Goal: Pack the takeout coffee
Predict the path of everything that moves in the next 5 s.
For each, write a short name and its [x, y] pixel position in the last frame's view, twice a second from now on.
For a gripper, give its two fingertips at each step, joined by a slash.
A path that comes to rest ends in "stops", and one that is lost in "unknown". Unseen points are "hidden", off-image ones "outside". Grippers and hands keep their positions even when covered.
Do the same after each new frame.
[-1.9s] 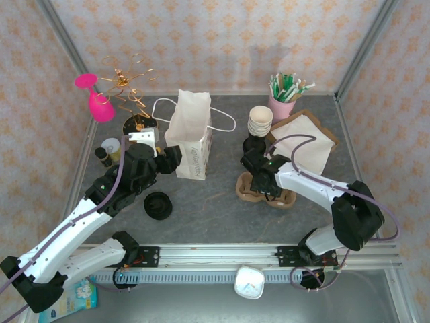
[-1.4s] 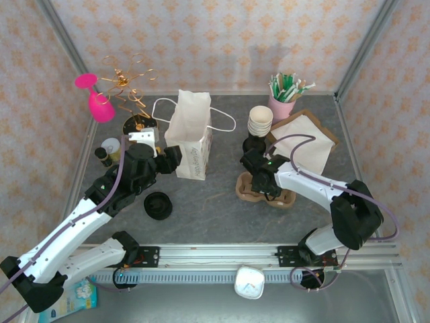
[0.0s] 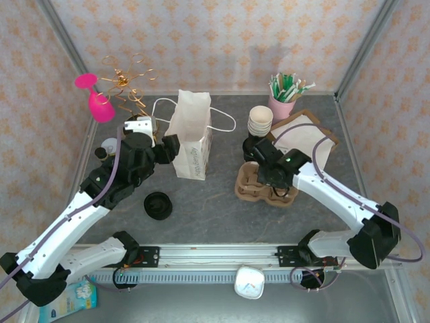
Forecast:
white paper bag: [191, 136] [190, 136] [190, 136] [191, 134] [191, 134] [191, 136] [196, 152] [201, 166] stops
brown pulp cup carrier: [267, 181] [267, 176] [267, 170] [267, 166] [266, 162] [267, 157] [259, 148] [244, 141] [225, 136] [210, 134] [205, 142]
robot's left gripper: [154, 138]/[173, 136] [151, 148]/[172, 139] [147, 125]/[169, 117] [165, 115]/[182, 116] [174, 118]/[175, 118] [169, 124]/[170, 125] [185, 136]/[186, 136] [188, 148]/[188, 149] [166, 138]/[181, 142] [145, 148]/[162, 142] [162, 160]/[173, 155]
robot's right gripper: [265, 177]/[275, 179] [266, 165]/[276, 167] [264, 165]/[275, 167] [262, 161]/[273, 162] [260, 157]/[271, 157] [262, 156]/[272, 157] [253, 143]/[264, 143] [239, 139]/[249, 138] [224, 137]/[234, 135] [203, 133]/[212, 130] [202, 139]/[211, 136]

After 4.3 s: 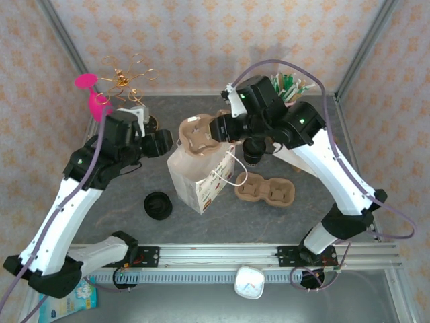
brown pulp cup carrier: [212, 131] [207, 139] [203, 147] [200, 153] [200, 152] [198, 149] [198, 146] [197, 144] [198, 146] [199, 148] [200, 151]
robot's left gripper: [150, 139]/[168, 136] [156, 162]/[171, 155] [167, 157]/[173, 155] [167, 154]/[171, 154] [166, 154]/[170, 153] [163, 147]/[168, 147] [148, 143]/[162, 141] [150, 154]/[161, 148] [160, 150]/[163, 148] [163, 144]/[164, 144] [162, 141]/[163, 141]
robot's right gripper: [212, 130]/[221, 128] [200, 137]/[210, 134] [203, 143]/[213, 140] [199, 153]/[209, 149] [199, 147]/[208, 143] [198, 150]/[207, 146] [197, 141]/[207, 138] [196, 139]/[205, 135] [191, 138]/[200, 134] [199, 139]/[207, 135] [197, 145]/[206, 141]

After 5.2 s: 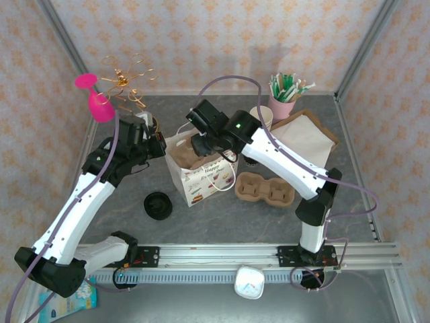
brown pulp cup carrier: [200, 153] [197, 151] [200, 151] [200, 155] [196, 155] [198, 157] [202, 165] [203, 166] [203, 170] [203, 172] hidden
robot's left gripper: [162, 141]/[163, 141] [161, 141]/[162, 141] [162, 141]/[163, 141] [163, 141]/[164, 141] [166, 142]/[167, 142] [169, 142]/[169, 142] stops
robot's right gripper: [199, 146]/[207, 142] [195, 144]/[204, 141] [198, 148]/[206, 144] [198, 154]/[206, 151] [190, 148]/[199, 145] [196, 156]/[204, 153] [200, 161]/[208, 159] [199, 161]/[208, 158] [195, 162]/[210, 158] [191, 158]/[210, 153] [188, 154]/[212, 147]

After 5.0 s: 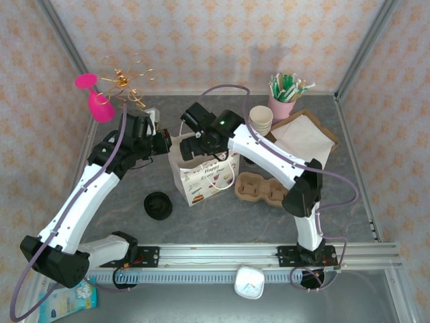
white paper bag: [202, 167] [202, 167] [202, 168] [202, 167] [201, 164] [200, 160] [196, 155] [191, 149] stops
brown pulp cup carrier: hidden hidden hidden hidden hidden hidden [197, 166] [192, 158] stops
robot's left gripper: [169, 139]/[169, 139] [166, 140]/[171, 139] [158, 133]/[170, 132] [169, 126]/[182, 128] [180, 128]/[197, 133] [185, 130]/[194, 134] [185, 133]/[186, 133] [173, 137]/[174, 137] [163, 135]/[172, 131] stops
robot's right gripper: [188, 154]/[212, 147] [188, 149]/[214, 142] [191, 147]/[217, 140] [200, 142]/[228, 138] [210, 146]/[238, 143] [212, 146]/[240, 143] [214, 144]/[243, 141] [214, 139]/[242, 137] [233, 125]/[261, 128] [248, 139]/[273, 143] [247, 143]/[266, 146]

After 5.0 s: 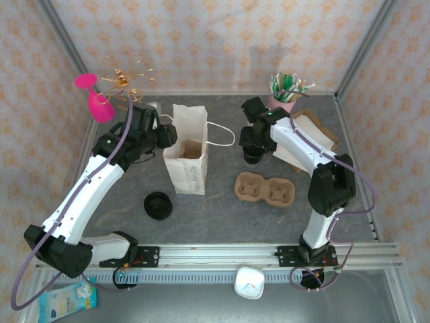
white paper bag: [187, 149] [187, 149] [187, 149] [186, 149] [184, 149] [181, 143] [176, 138] [171, 135] [171, 132] [178, 131] [184, 129]
brown pulp cup carrier: [190, 159] [190, 159] [190, 159] [189, 159] [188, 159] [181, 154] [173, 150] [166, 147] [165, 144] [171, 140] [175, 137]
black lidded coffee cup: [253, 151] [253, 151] [253, 151] [255, 152] [257, 154] [255, 151] [246, 145] [236, 138] [230, 132] [224, 127] [220, 121]
robot's left gripper: [161, 135]/[173, 133] [162, 135]/[173, 133] [162, 135]/[172, 133] [162, 134]/[167, 133] [162, 132]/[164, 132] [162, 126]/[162, 125] [156, 118]/[157, 118] [156, 114]/[156, 114] [154, 111]/[154, 111] [170, 104]/[170, 104] [175, 105]/[176, 105]
robot's right gripper: [247, 143]/[267, 146] [246, 146]/[265, 148] [248, 145]/[263, 146] [249, 147]/[264, 148] [251, 148]/[267, 148] [248, 143]/[265, 144] [243, 141]/[259, 142] [235, 131]/[251, 132] [228, 125]/[244, 125] [224, 121]/[240, 122] [222, 112]/[238, 113]

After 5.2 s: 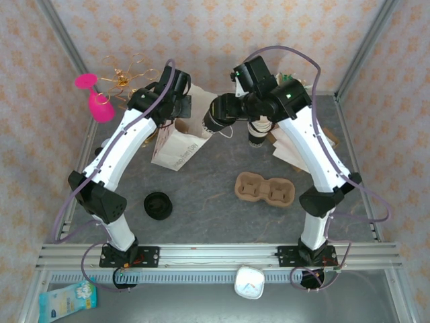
white paper bag: [185, 129] [199, 136] [201, 143] [199, 146] [197, 148] [199, 149] [197, 153] stops
brown pulp cup carrier: [176, 137] [196, 149] [197, 154] [196, 157] [195, 159] [197, 159] hidden hidden hidden hidden hidden
black lidded coffee cup: [217, 118] [208, 124] [208, 133] [207, 140] [201, 144] [201, 147] [200, 151] [200, 155] [200, 159] hidden hidden
robot's left gripper: [178, 106]/[179, 106] [183, 111]/[183, 111] [184, 120]/[184, 120] [183, 127]/[184, 127] [177, 131]/[178, 131] [180, 130]/[180, 129] [177, 134]/[177, 134] [170, 142]/[173, 135] [164, 137]/[170, 129] stops
robot's right gripper: [218, 111]/[234, 112] [208, 117]/[223, 117] [205, 128]/[220, 128] [203, 136]/[219, 135] [196, 142]/[211, 141] [194, 144]/[209, 143] [191, 149]/[206, 147] [189, 153]/[204, 151] [188, 161]/[203, 158] [190, 164]/[205, 161] [190, 166]/[204, 163]

